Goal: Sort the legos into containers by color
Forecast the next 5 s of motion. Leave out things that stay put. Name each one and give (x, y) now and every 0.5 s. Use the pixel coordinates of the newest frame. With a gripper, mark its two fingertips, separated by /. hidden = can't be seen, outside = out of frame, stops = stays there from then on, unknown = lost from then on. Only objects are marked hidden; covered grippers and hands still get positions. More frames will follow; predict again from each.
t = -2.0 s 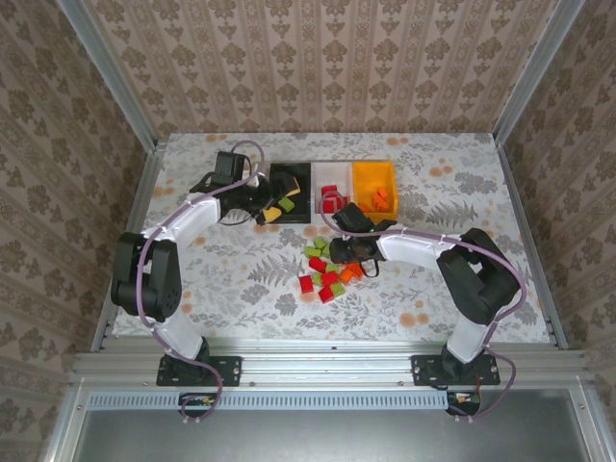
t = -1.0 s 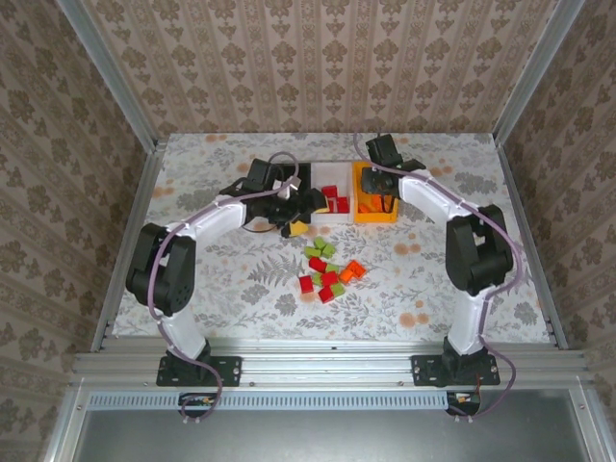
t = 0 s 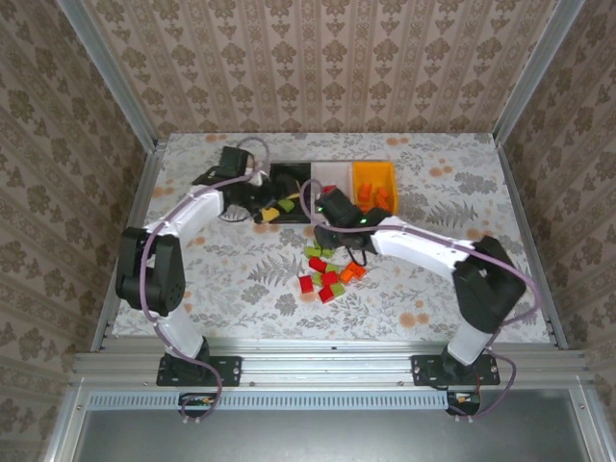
green lego brick: (320, 243) hidden hidden hidden hidden (288, 210) stops
robot's left gripper: (279, 213)/(299, 195) (250, 199)/(266, 177) (253, 199)/(269, 177) (246, 198)/(261, 175) (240, 196)/(254, 172) (247, 198)/(262, 175) (283, 210)/(301, 191) (277, 208)/(294, 188) (273, 207)/(291, 186) (260, 201)/(275, 179) (254, 200)/(269, 177)
robot's right gripper: (323, 234)/(335, 230) (315, 241)/(328, 236) (314, 237)/(321, 235) (298, 204)/(306, 201) (286, 195)/(295, 192) (289, 200)/(302, 194) (319, 267)/(335, 258) (310, 268)/(321, 260) (309, 263)/(316, 257) (305, 231)/(313, 225) (329, 187)/(338, 185)

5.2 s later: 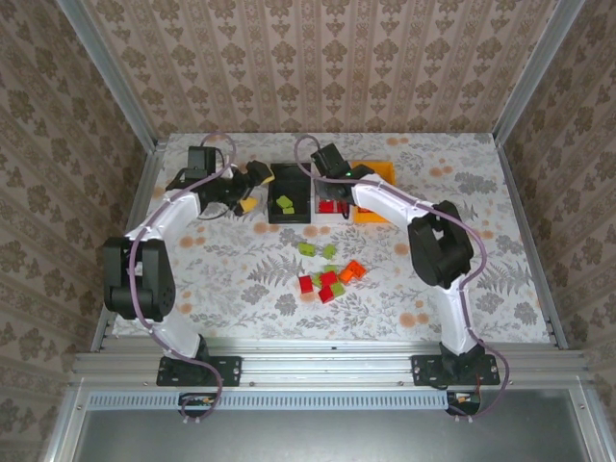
long green lego brick: (306, 249) (306, 249) hidden hidden hidden hidden hidden hidden hidden hidden (297, 206)
robot's left gripper: (257, 201)/(273, 178) (263, 202)/(278, 180) (258, 201)/(273, 179) (263, 204)/(279, 182) (236, 197)/(247, 172) (230, 196)/(239, 170) (231, 197)/(239, 170) (245, 200)/(256, 174) (254, 186)/(273, 164) (269, 193)/(290, 175) (273, 197)/(292, 179)
robot's right gripper: (326, 187)/(335, 185) (323, 199)/(339, 194) (301, 259)/(318, 246) (303, 249)/(311, 243) (289, 217)/(296, 213) (287, 198)/(295, 195) (285, 195)/(296, 191) (287, 195)/(303, 190) (305, 215)/(332, 206) (316, 244)/(340, 233) (325, 260)/(343, 250)

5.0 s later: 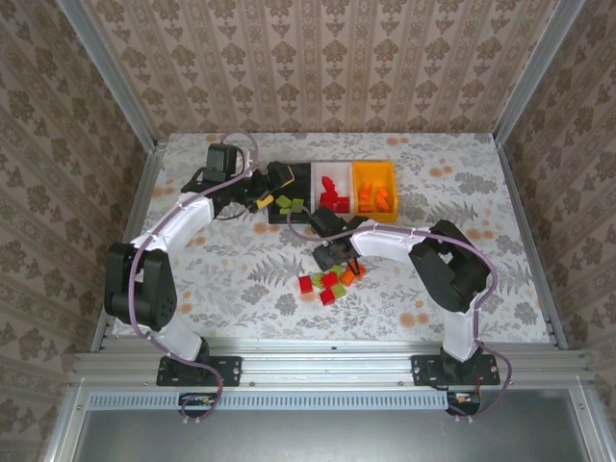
robot's left gripper: (273, 197)/(292, 179) (269, 196)/(288, 177) (236, 193)/(251, 169) (239, 194)/(252, 170) (248, 195)/(262, 171) (250, 195)/(264, 171) (249, 194)/(263, 171) (249, 195)/(263, 171) (247, 194)/(261, 170) (288, 214)/(306, 193) (265, 205)/(281, 182)
robot's right gripper: (326, 259)/(343, 249) (330, 248)/(338, 243) (291, 192)/(301, 187) (285, 198)/(298, 190) (296, 235)/(310, 226) (295, 288)/(313, 278) (293, 291)/(310, 282) (291, 288)/(300, 283) (291, 251)/(300, 247) (324, 189)/(334, 187) (321, 195)/(336, 192)

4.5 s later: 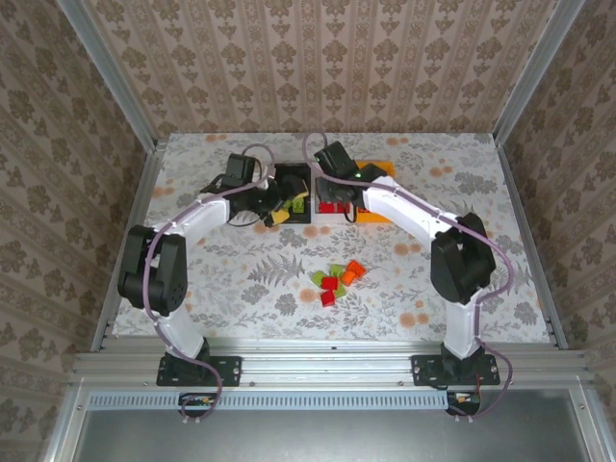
small orange lego brick: (347, 277) (347, 277) (347, 277) (346, 277) (342, 271) (342, 264) stops
green lego brick: (337, 269) (337, 269) (337, 269) (337, 269) (332, 266) (328, 263) stops
robot's left gripper: (288, 213)/(306, 193) (265, 205)/(281, 182) (269, 204)/(284, 181) (293, 215)/(311, 195) (291, 214)/(309, 194) (289, 213)/(307, 192) (288, 213)/(306, 192) (288, 212)/(306, 191) (290, 212)/(308, 192) (310, 227)/(330, 209) (294, 218)/(312, 198)
robot's right gripper: (325, 190)/(335, 188) (321, 195)/(335, 192) (330, 204)/(347, 199) (355, 273)/(374, 268) (351, 268)/(370, 262) (354, 262)/(374, 257) (352, 272)/(370, 268) (357, 270)/(366, 267) (361, 241)/(371, 240) (366, 188)/(379, 187) (360, 207)/(379, 207)

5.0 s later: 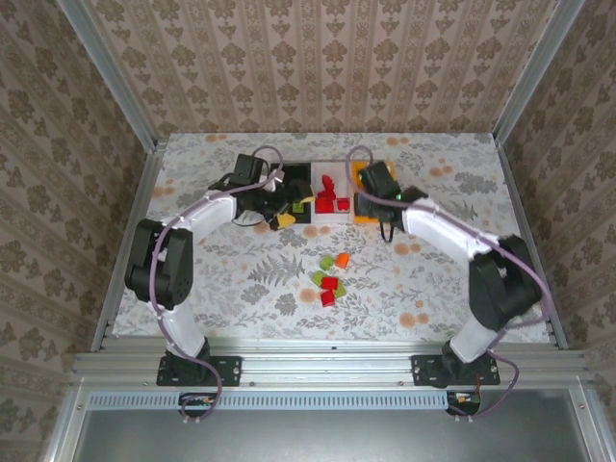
small orange lego brick: (343, 260) hidden hidden hidden hidden hidden (372, 189) stops
green lego brick: (326, 262) (325, 262) (324, 263) (324, 263) (324, 263) (324, 263) hidden hidden hidden hidden (282, 194)
robot's left gripper: (295, 219)/(313, 199) (282, 209)/(299, 188) (282, 209)/(298, 187) (282, 209)/(298, 187) (291, 214)/(309, 193) (285, 211)/(302, 190) (258, 202)/(272, 178) (252, 201)/(265, 176) (257, 203)/(269, 178) (237, 203)/(244, 175) (242, 201)/(248, 173)
robot's right gripper: (362, 203)/(381, 202) (338, 259)/(358, 259) (342, 259)/(352, 259) (352, 243)/(361, 242) (365, 189)/(378, 191) (347, 200)/(366, 200) (318, 267)/(337, 262) (314, 262)/(324, 260) (298, 215)/(305, 213) (278, 192)/(287, 189) (281, 201)/(298, 195)

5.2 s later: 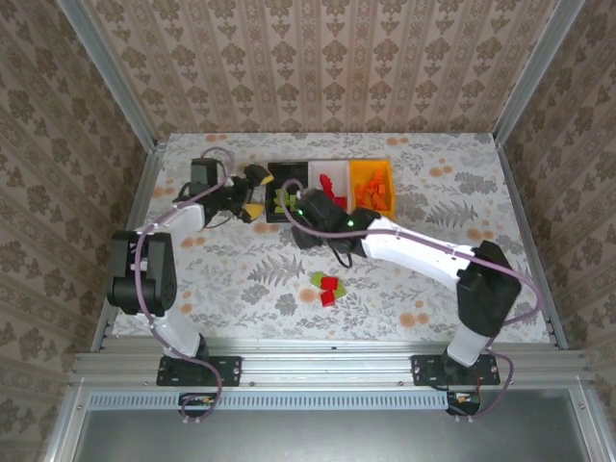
red lego brick: (329, 283) hidden hidden hidden hidden hidden hidden hidden (341, 264) hidden hidden
flat green lego brick: (338, 290) (338, 290) (338, 290) (338, 290) hidden (349, 283) stops
robot's left gripper: (262, 206)/(271, 179) (278, 212)/(290, 187) (277, 212)/(290, 187) (275, 211)/(287, 186) (274, 210)/(286, 185) (272, 210)/(284, 184) (273, 205)/(285, 180) (275, 208)/(287, 183) (276, 212)/(289, 187) (280, 213)/(293, 189) (278, 214)/(293, 190)
robot's right gripper: (301, 231)/(322, 222) (318, 286)/(341, 276) (325, 284)/(339, 277) (328, 278)/(337, 274) (330, 268)/(340, 264) (337, 276)/(355, 269) (330, 270)/(348, 260) (329, 268)/(348, 257) (332, 264)/(351, 255) (335, 262)/(347, 257) (312, 190)/(325, 187)

